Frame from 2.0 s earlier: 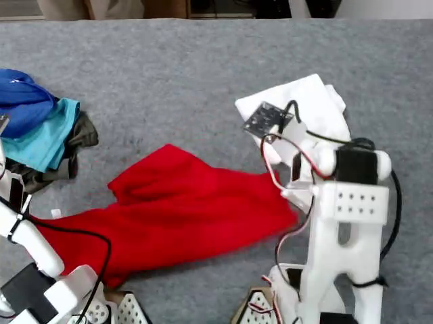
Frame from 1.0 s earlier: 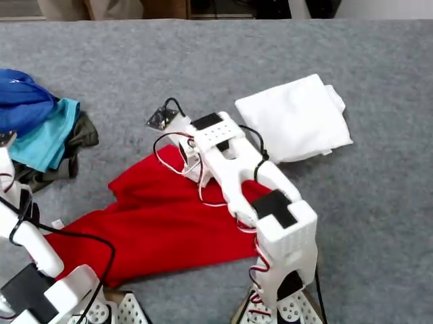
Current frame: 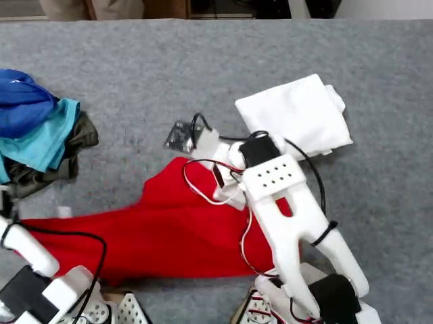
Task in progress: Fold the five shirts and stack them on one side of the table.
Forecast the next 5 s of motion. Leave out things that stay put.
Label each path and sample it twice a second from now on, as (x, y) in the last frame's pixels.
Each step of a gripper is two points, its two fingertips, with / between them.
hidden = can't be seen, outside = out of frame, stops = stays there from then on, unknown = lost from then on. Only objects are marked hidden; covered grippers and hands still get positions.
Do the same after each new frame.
red shirt: (157, 229) (148, 229) (144, 231) (144, 237) (145, 242) (145, 242) (145, 242) (145, 242) (145, 242) (144, 240) (145, 206)
left gripper: (9, 228)/(5, 229) outside outside outside (3, 257)/(1, 259) (3, 256)/(1, 258) (3, 256)/(1, 258) (3, 255)/(1, 257) (3, 254)/(1, 256) (3, 253)/(1, 255) (4, 213)/(1, 215)
right gripper: (239, 200)/(249, 192) (212, 174)/(223, 166) (198, 168)/(211, 160) (207, 192)/(219, 183) (216, 215)/(227, 206) (204, 203)/(217, 194) (192, 191)/(206, 181) (182, 182)/(196, 173) (181, 184)/(188, 179) (176, 176)/(180, 173) (186, 116)/(191, 112)

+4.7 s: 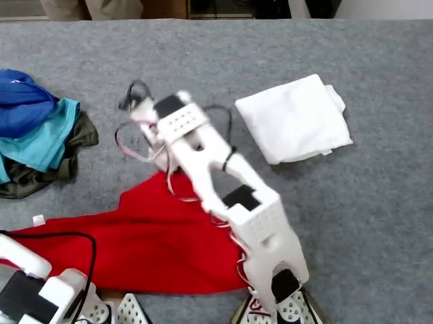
red shirt: (143, 240) (146, 184) (156, 169) (161, 178) (161, 185) (162, 191) stops
left gripper: (3, 252)/(1, 254) (4, 187)/(1, 188) (36, 161)/(32, 161) (56, 163)/(51, 164) (55, 167)/(47, 171) (53, 171)/(43, 177) (54, 175)/(34, 182) (60, 173)/(40, 180) (63, 172)/(44, 178) (65, 172)/(46, 178) (66, 174)/(48, 179)
right gripper: (174, 171)/(178, 168) (194, 79)/(200, 75) (210, 60)/(216, 57) (218, 85)/(223, 83) (222, 106)/(227, 103) (226, 126)/(231, 124) stops

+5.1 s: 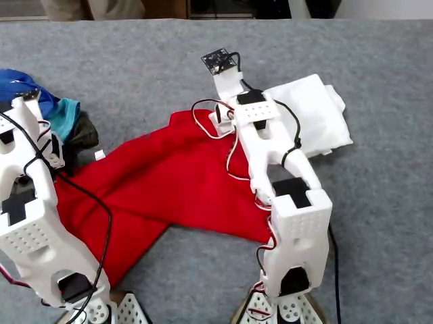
red shirt: (162, 191) (162, 191) (162, 191) (161, 190) (158, 187) (155, 184) (180, 165) (208, 156) (206, 179) (171, 141) (195, 178)
left gripper: (66, 174)/(49, 180) (67, 175)/(55, 179) (68, 179)/(63, 180) (63, 174)/(59, 175) (55, 164)/(51, 165) (48, 154)/(44, 155) outside outside outside (3, 140)/(0, 142) outside
right gripper: (226, 126)/(231, 124) (226, 126)/(231, 124) (226, 126)/(231, 124) (226, 123)/(231, 121) (226, 111)/(231, 109) (227, 100)/(232, 97) (308, 68)/(321, 61) (392, 43)/(413, 32) (381, 48)/(402, 41) (298, 6)/(320, 5) (342, 36)/(361, 28)

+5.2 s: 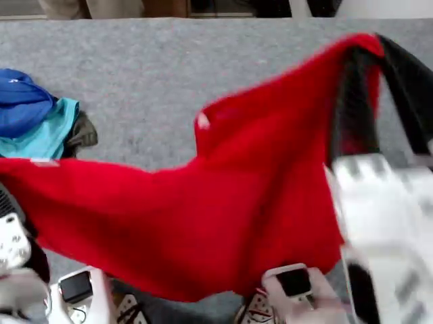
red shirt: (204, 193) (184, 160) (172, 139) (172, 137) (172, 146) (173, 162) (177, 171) (182, 179) (187, 184) (189, 187) (191, 188)
left gripper: outside outside (63, 76)/(58, 77) (67, 72)/(62, 73) (76, 89)/(71, 90) (81, 116)/(76, 117) (86, 147)/(81, 148) (89, 178)/(84, 179) (88, 204)/(84, 205) (90, 219)/(85, 219) (96, 228)/(89, 229)
right gripper: (360, 49)/(378, 38) (286, 20)/(297, 14) (241, 4)/(247, 2) (239, 10)/(245, 7) (239, 30)/(245, 27) (242, 68)/(247, 66) (249, 100)/(254, 97) (260, 141)/(265, 138) (272, 186)/(278, 183) (281, 210)/(286, 207) (285, 221)/(293, 216)

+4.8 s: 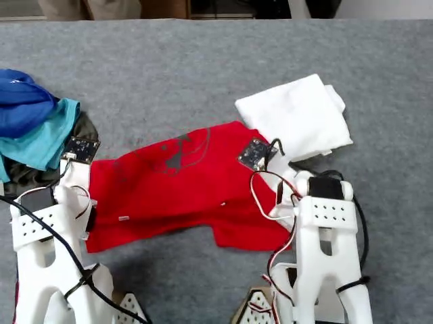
red shirt: (191, 188) (192, 188) (190, 187) (187, 187) (183, 187) (182, 187) stops
turquoise shirt: (39, 138) (39, 138) (39, 138) (39, 138) (39, 138) (39, 138) (39, 138) (39, 137) (36, 135) (32, 134) (27, 133)
dark olive shirt: (51, 155) (51, 155) (51, 155) (51, 155) (51, 155) (51, 155) (51, 155) (51, 155) (48, 154) (43, 153) (37, 152)
left gripper: (92, 221)/(87, 222) (102, 237)/(92, 238) (99, 222)/(87, 223) (92, 198)/(79, 200) (86, 175)/(71, 177) (80, 168)/(64, 171) (77, 165)/(61, 169) (76, 160)/(61, 164) (72, 152)/(56, 156) (69, 146)/(54, 151) (66, 140)/(51, 145)
right gripper: (287, 220)/(292, 217) (282, 222)/(295, 214) (272, 196)/(286, 188) (260, 163)/(275, 156) (249, 130)/(263, 123) (238, 122)/(253, 116) (230, 126)/(244, 120) (227, 133)/(241, 127) stops

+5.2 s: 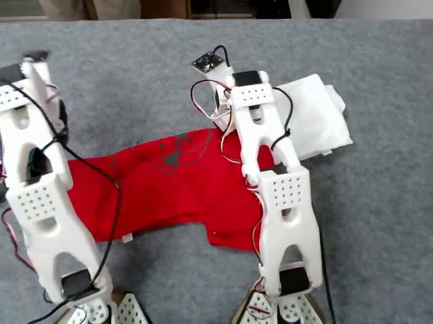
red shirt: (179, 187) (179, 187) (179, 187) (175, 186) (172, 185) (170, 185) (170, 184) stops
left gripper: (65, 138)/(50, 142) (70, 151)/(56, 156) (76, 165)/(62, 169) (71, 161)/(58, 165) (65, 157)/(54, 160) (65, 153)/(54, 156) (71, 148)/(59, 152) (71, 146)/(60, 150) (64, 144)/(52, 148) (62, 144)/(50, 148) (64, 150)/(53, 153)
right gripper: (227, 133)/(241, 127) (227, 133)/(241, 127) (227, 133)/(241, 127) (227, 133)/(241, 127) (227, 133)/(240, 127) (228, 133)/(241, 127) (230, 134)/(243, 129) (232, 134)/(246, 129) (234, 129)/(248, 124) (234, 123)/(248, 118) (233, 122)/(248, 116)

